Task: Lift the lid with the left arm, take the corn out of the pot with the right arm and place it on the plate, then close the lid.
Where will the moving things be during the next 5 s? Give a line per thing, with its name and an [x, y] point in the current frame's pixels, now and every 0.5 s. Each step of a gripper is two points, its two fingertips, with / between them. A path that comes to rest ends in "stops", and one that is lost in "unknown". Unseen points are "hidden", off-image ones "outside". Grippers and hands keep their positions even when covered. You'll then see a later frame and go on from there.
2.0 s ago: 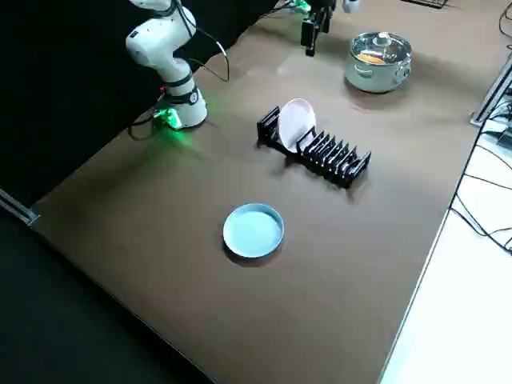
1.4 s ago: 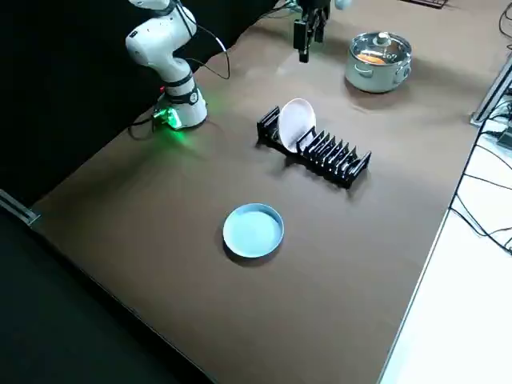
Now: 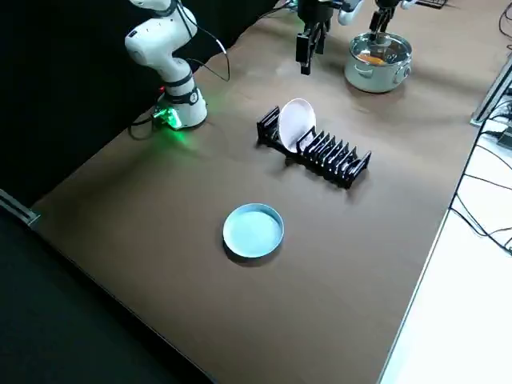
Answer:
glass pot lid with metal knob: [381, 47] [381, 47] [381, 47] [381, 47] [381, 47] [380, 47] [379, 47] [389, 38] [403, 26] hidden hidden
left gripper: [306, 74]/[319, 54] [306, 74]/[319, 53] [308, 76]/[321, 55] [311, 79]/[323, 58] [313, 81]/[324, 60] [315, 81]/[326, 59] [318, 79]/[328, 56] [323, 77]/[333, 54] [328, 75]/[339, 53] [340, 67]/[351, 47] [357, 55]/[368, 38]
right gripper: [373, 40]/[382, 32] [373, 40]/[382, 32] [375, 41]/[384, 33] [378, 43]/[386, 34] [380, 44]/[387, 35] [379, 43]/[386, 35] [379, 43]/[386, 35] [389, 34]/[395, 26] [402, 22]/[408, 15] outside outside

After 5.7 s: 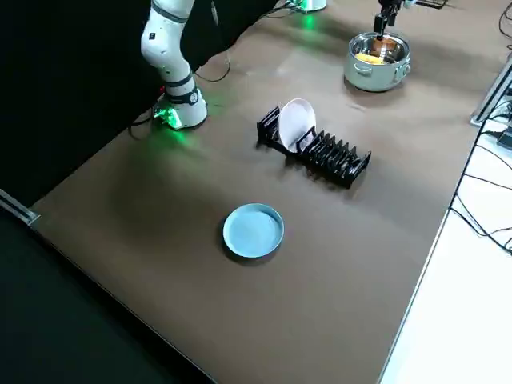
glass pot lid with metal knob: hidden hidden hidden hidden hidden hidden hidden hidden [419, 0] [412, 3] [405, 6]
orange corn cob: [370, 60] [370, 60] [370, 60] [370, 60] [370, 59] [370, 59] [373, 54] [377, 48] [382, 42] [388, 42] [393, 45]
left gripper: [379, 39]/[390, 26] [374, 48]/[385, 35] [369, 56]/[379, 44] [365, 62]/[375, 50] [365, 62]/[373, 52] [364, 63]/[371, 54] [366, 60]/[373, 51] [370, 55]/[376, 45] [374, 50]/[379, 40] [379, 48]/[385, 39] [383, 50]/[390, 41]

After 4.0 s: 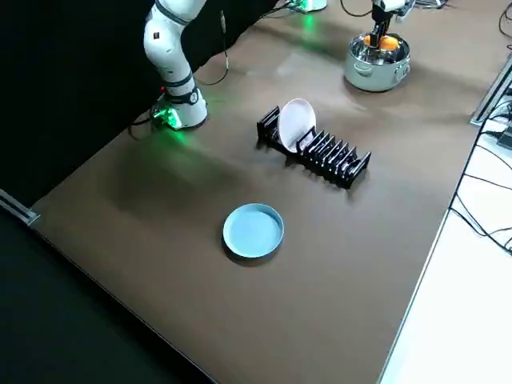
glass pot lid with metal knob: [419, 0] [412, 3] [405, 6] [398, 3] [390, 10] [381, 43] stops
orange corn cob: [382, 42] [388, 42] [393, 45] [387, 68] [371, 102] [324, 163] [286, 199] [269, 218] [257, 230] stops
left gripper: [374, 50]/[379, 40] [379, 48]/[385, 39] [383, 50]/[390, 41] [377, 74]/[385, 63] [359, 109]/[368, 96] [310, 173]/[321, 158] [271, 210]/[282, 195] [254, 228]/[265, 213] [244, 239]/[256, 223] [242, 239]/[257, 221] [244, 233]/[262, 212]

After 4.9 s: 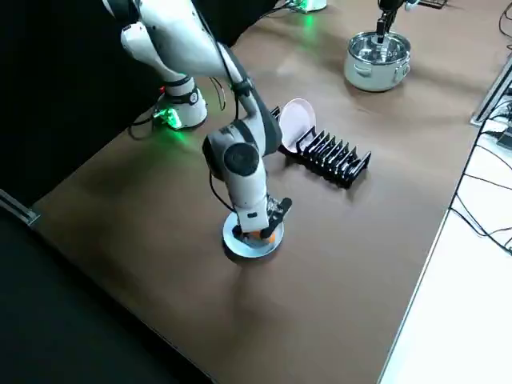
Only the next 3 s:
left gripper: [241, 240]/[258, 219] [267, 184]/[286, 163] [293, 129]/[314, 108] [309, 85]/[330, 64] [305, 63]/[323, 43] [306, 52]/[322, 32] [313, 53]/[327, 31]

